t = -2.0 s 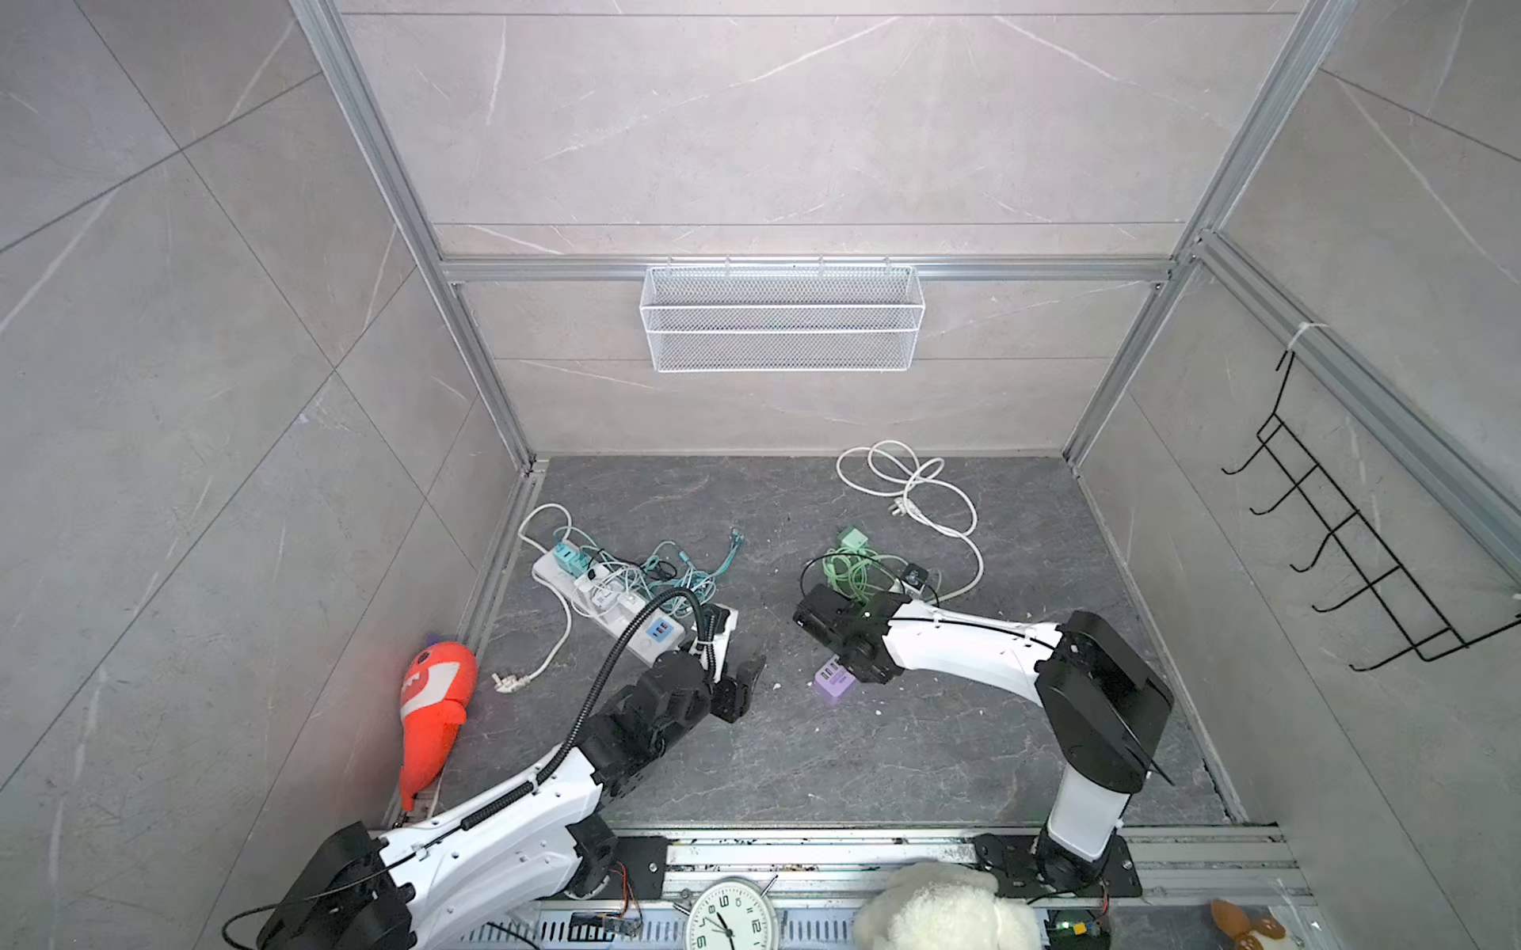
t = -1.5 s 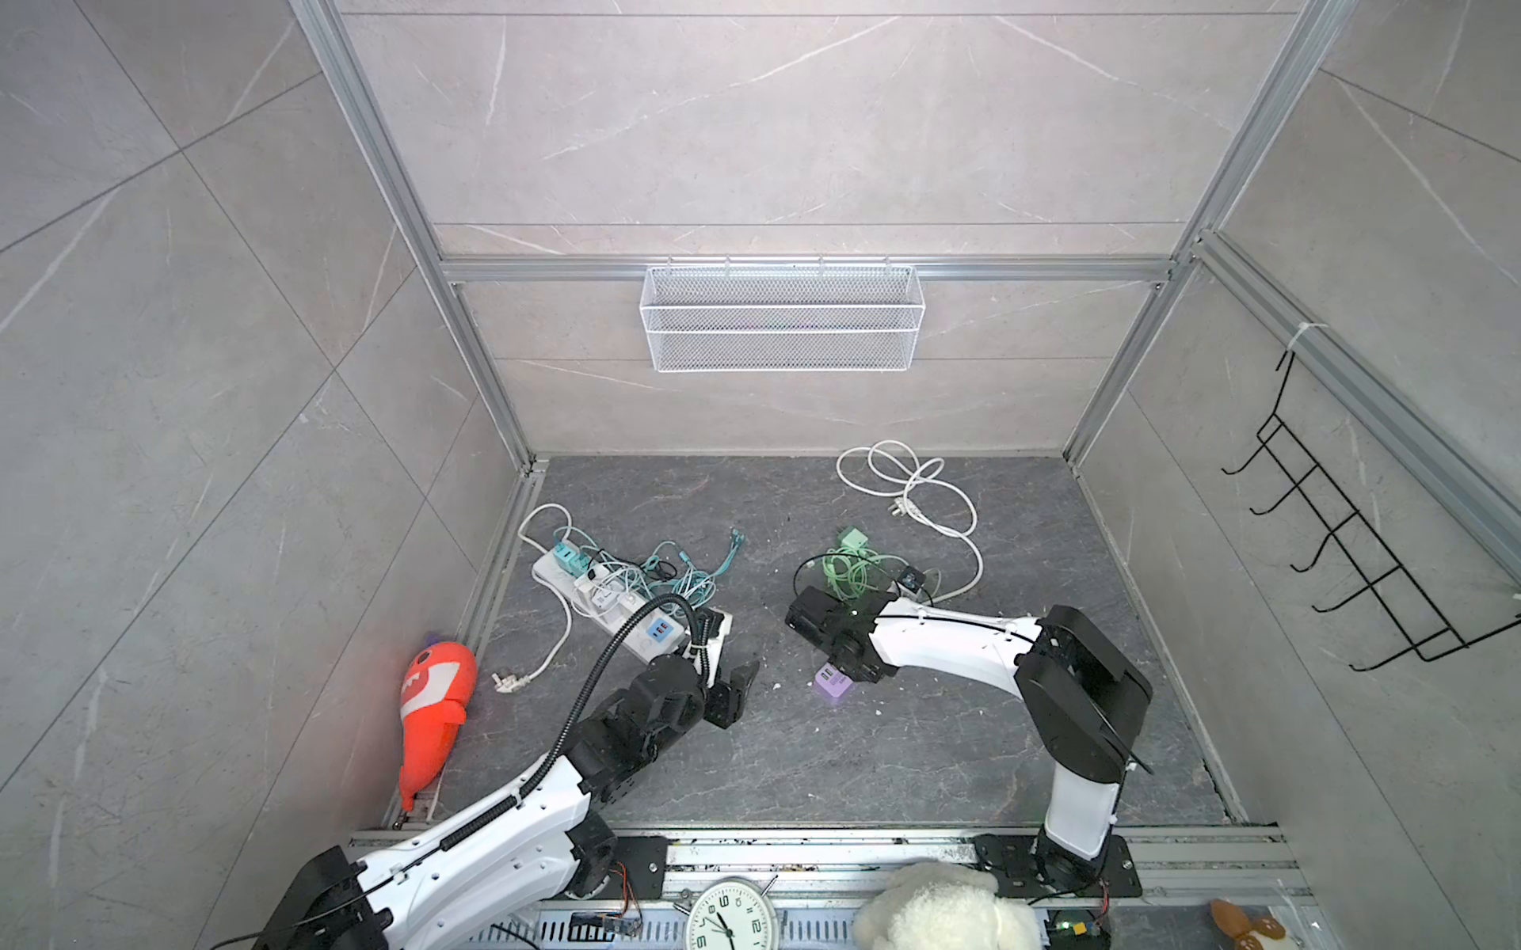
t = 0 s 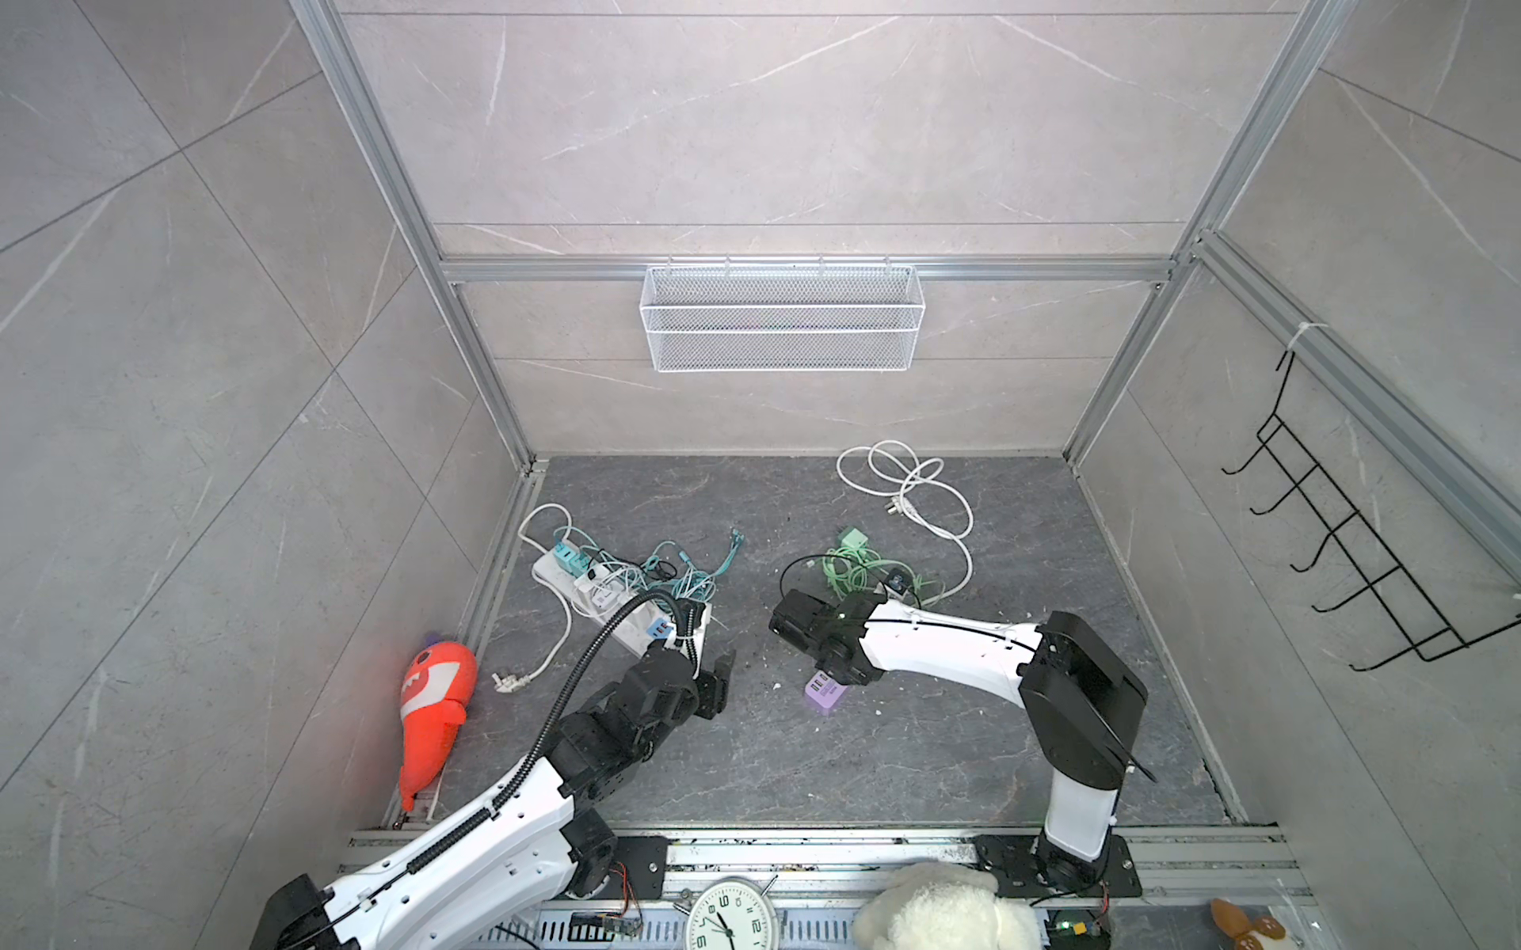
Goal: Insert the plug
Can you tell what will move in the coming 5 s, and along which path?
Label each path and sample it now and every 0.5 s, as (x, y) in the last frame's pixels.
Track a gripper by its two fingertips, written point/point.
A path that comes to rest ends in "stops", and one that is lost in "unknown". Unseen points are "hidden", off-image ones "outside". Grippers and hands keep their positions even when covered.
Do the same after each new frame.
green cable with plug: (865, 570) (860, 572) (865, 575) (868, 580) (870, 582) (870, 582) (868, 580) (846, 585) (829, 594) stops
robot's left gripper: (691, 641)/(732, 654) (711, 603)/(759, 620) (786, 529)/(829, 548) (839, 508)/(877, 525) (833, 538)/(868, 557) (839, 532)/(875, 549) (837, 532)/(866, 543) (790, 547)/(815, 548) (754, 584)/(783, 574) (736, 574)/(783, 571) (731, 590)/(757, 627)
robot's right gripper: (860, 622)/(884, 638) (872, 624)/(908, 645) (926, 615)/(969, 633) (935, 614)/(977, 627) (931, 617)/(970, 629) (932, 617)/(970, 629) (934, 617)/(972, 629) (926, 625)/(961, 634) (909, 634)/(940, 640) stops

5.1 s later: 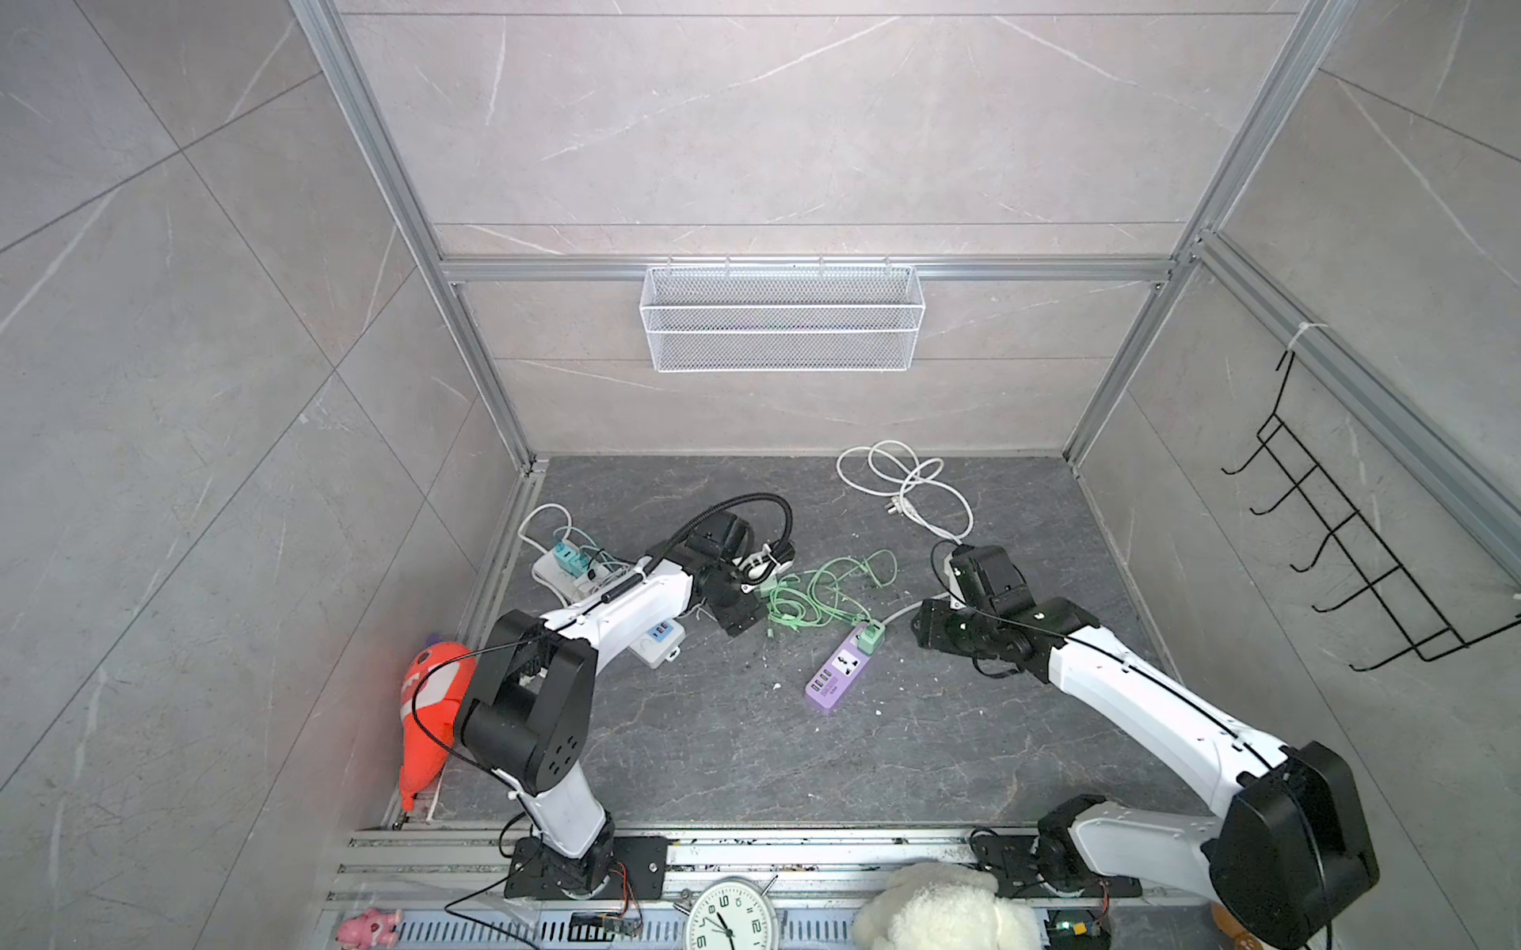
green cable with plug: (825, 596) (825, 596) (825, 596) (825, 596) (826, 591) (832, 570) (844, 543) (858, 544) (862, 556) (866, 568) (868, 571)
robot's left gripper: (738, 581)/(760, 619) (753, 574)/(767, 607) (749, 565)/(762, 596) (753, 576)/(764, 604) (757, 577)/(764, 595) (770, 528)/(782, 542) (802, 457)/(816, 476) (828, 466)/(840, 489) (846, 519)/(862, 541) (841, 530)/(859, 553) (843, 532)/(861, 556)
robot's right gripper: (912, 626)/(944, 631) (921, 630)/(953, 636) (926, 632)/(958, 638) (928, 634)/(961, 641) (935, 632)/(968, 638) (968, 638)/(1005, 645) (990, 649)/(1027, 658) (946, 611)/(979, 617) (896, 542)/(921, 543) (861, 533)/(882, 531) (849, 535)/(863, 535)

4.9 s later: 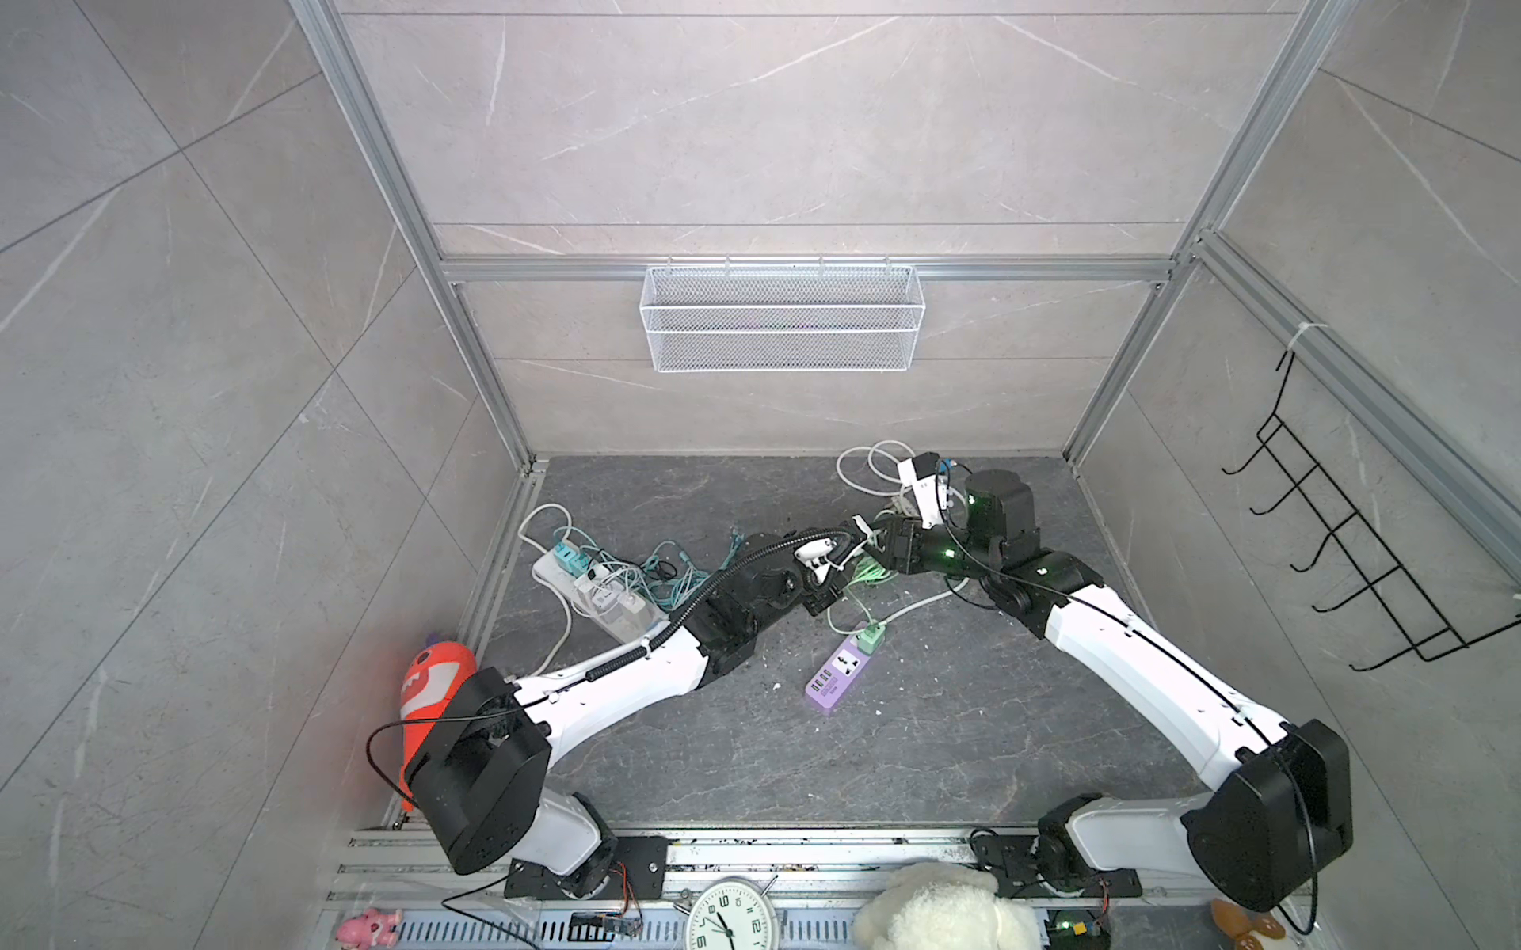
green cable with plug: (867, 570) (870, 572) (913, 563) (948, 577) (908, 585) (877, 598) (854, 578) (832, 550) (813, 541) (820, 585) (823, 622)
robot's left gripper: (843, 532)/(860, 556) (850, 535)/(868, 559) (900, 527)/(928, 570) (871, 512)/(904, 547) (790, 575)/(822, 599) (764, 605)/(796, 626) (760, 611)/(793, 629) (768, 617)/(799, 634) (744, 621)/(775, 634) (694, 628)/(729, 637) (687, 621)/(723, 630)
robot's right gripper: (851, 534)/(866, 534) (861, 538)/(870, 537) (932, 536)/(945, 536) (1017, 539)/(1035, 542) (1007, 566)/(1025, 571) (932, 614)/(948, 618) (918, 621)/(935, 626) (874, 496)/(891, 499) (792, 482)/(808, 483) (800, 544)/(817, 546) (805, 626)/(824, 630)

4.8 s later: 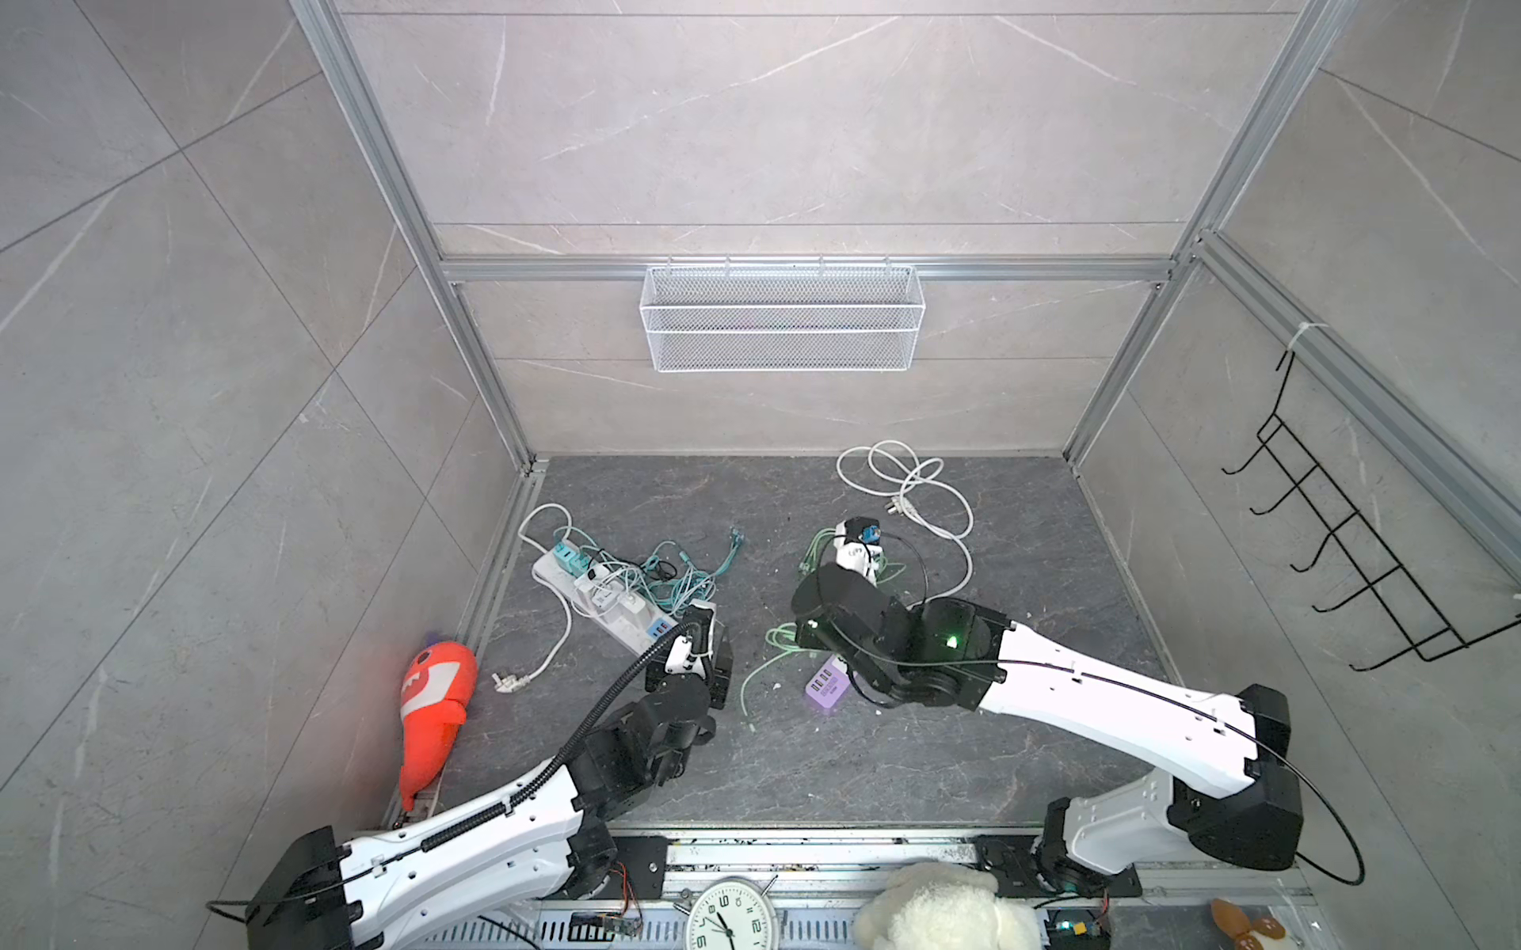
green cable with plug: (818, 617) (832, 629) (836, 633) (840, 636) (841, 636) (843, 636) (844, 636) (844, 636) (848, 636) (857, 640) (862, 640)
robot's left gripper: (689, 621)/(725, 630) (681, 619)/(718, 627) (694, 626)/(729, 636) (714, 624)/(748, 636) (770, 634)/(797, 650) (792, 651)/(812, 667) (795, 661)/(813, 677) (823, 680)/(839, 698) (838, 695)/(852, 715) (874, 721)/(884, 745) (890, 738)/(899, 764)
robot's right gripper: (806, 593)/(824, 596) (831, 651)/(848, 657) (866, 648)/(882, 657) (854, 645)/(868, 653) (851, 646)/(866, 654) (860, 652)/(875, 661) (850, 646)/(864, 655) (853, 648)/(867, 657) (852, 646)/(865, 656) (857, 647)/(870, 657) (870, 646)/(884, 655)

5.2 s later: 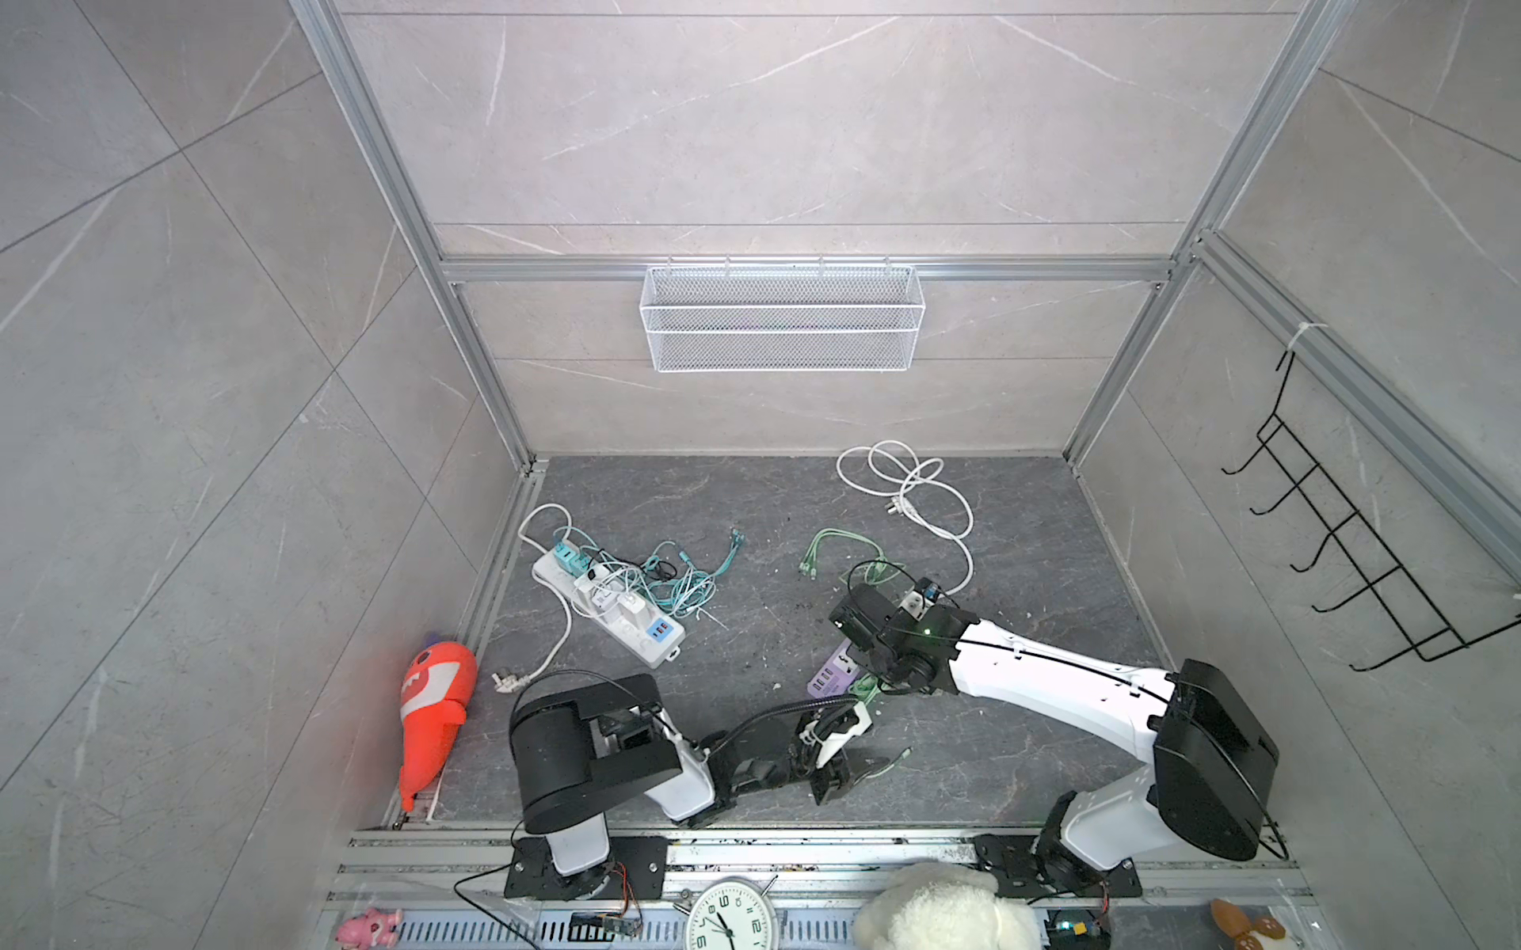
robot's left gripper: (873, 729)/(886, 762) (807, 700)/(828, 729) (748, 670)/(776, 691) (738, 671)/(767, 691) (735, 671)/(764, 691) (731, 672)/(760, 691) (732, 674)/(760, 693) (732, 673)/(759, 691) (735, 677)/(761, 695) (749, 681)/(772, 696) (748, 673)/(770, 686)

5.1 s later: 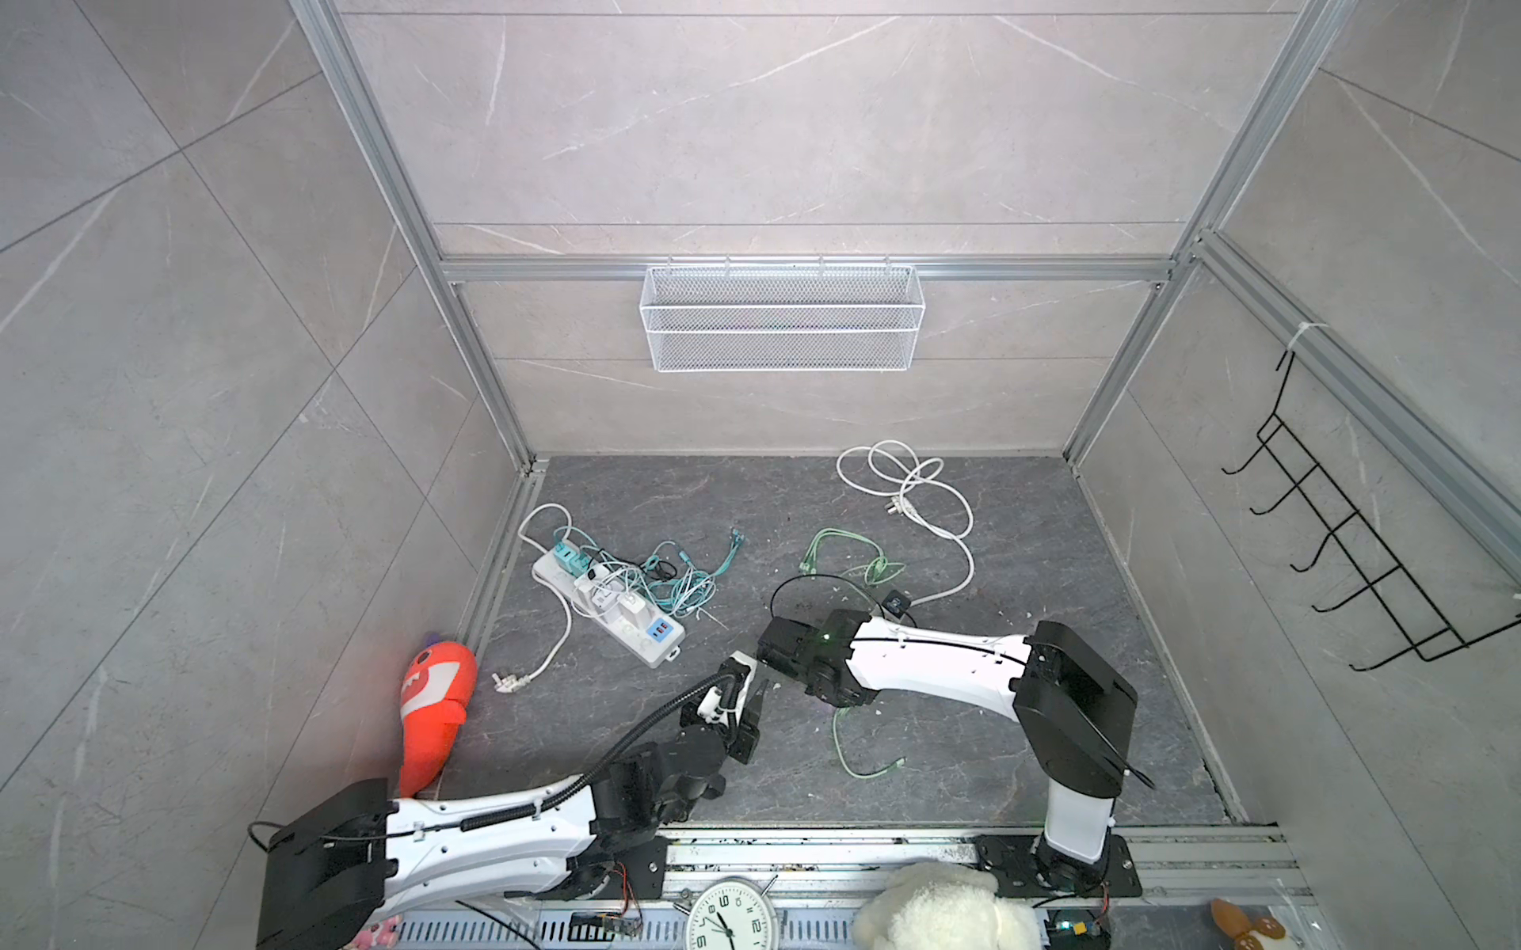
robot's left gripper: (741, 669)/(765, 681) (702, 661)/(727, 670) (710, 669)/(735, 678) (710, 667)/(735, 677) (708, 667)/(732, 676) (695, 666)/(720, 673) (690, 666)/(716, 673) (689, 666)/(714, 673) (682, 667)/(707, 674) stops

